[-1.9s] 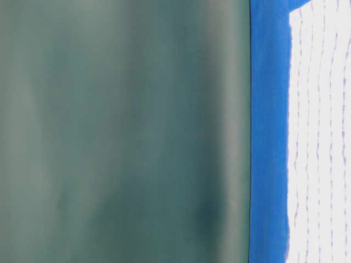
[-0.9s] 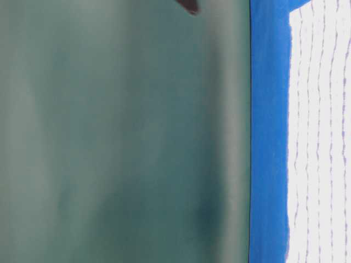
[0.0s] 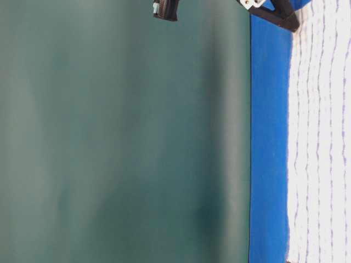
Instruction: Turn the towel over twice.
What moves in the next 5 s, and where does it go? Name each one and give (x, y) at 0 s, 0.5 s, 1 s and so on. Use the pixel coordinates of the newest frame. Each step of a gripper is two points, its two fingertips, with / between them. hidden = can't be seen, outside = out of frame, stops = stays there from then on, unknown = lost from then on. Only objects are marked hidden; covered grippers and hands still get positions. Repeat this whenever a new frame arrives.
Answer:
white towel with blue stripes: (325, 134) (295, 134) (264, 134) (228, 135) (190, 136) (204, 133) (262, 132) (305, 133) (321, 134) stops
right gripper: (295, 31)/(298, 26) (249, 29)/(252, 24) (203, 26)/(205, 23) (153, 25)/(155, 21) (109, 21)/(112, 18) outside outside outside outside outside outside
left gripper: (287, 261)/(290, 262) (232, 256)/(236, 257) (178, 250)/(181, 252) (123, 245)/(127, 249) (93, 249)/(97, 251) outside outside outside outside outside outside

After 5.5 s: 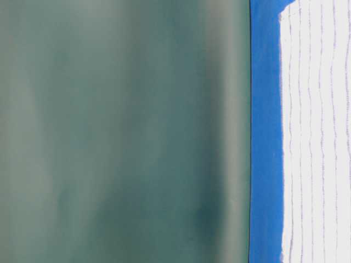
white towel with blue stripes: (322, 134) (322, 134) (322, 134) (322, 134) (322, 134) (316, 134) (307, 135) (233, 126) (185, 122) (200, 125) (259, 128)
right gripper: outside outside (205, 9)/(208, 4) (252, 23)/(257, 18) (281, 25)/(285, 20) (265, 26)/(268, 22) (240, 28)/(243, 24) (147, 14)/(150, 11) (92, 6)/(95, 3) outside outside
left gripper: outside outside outside (264, 252)/(270, 255) (282, 250)/(287, 254) (260, 246)/(265, 251) (229, 242)/(233, 246) (138, 235)/(142, 239) (95, 234)/(100, 237) (121, 244)/(127, 247) outside

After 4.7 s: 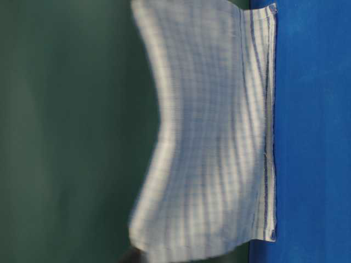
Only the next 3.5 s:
white towel with blue stripes: (210, 127) (289, 129) (304, 130) (319, 132) (322, 133) stops

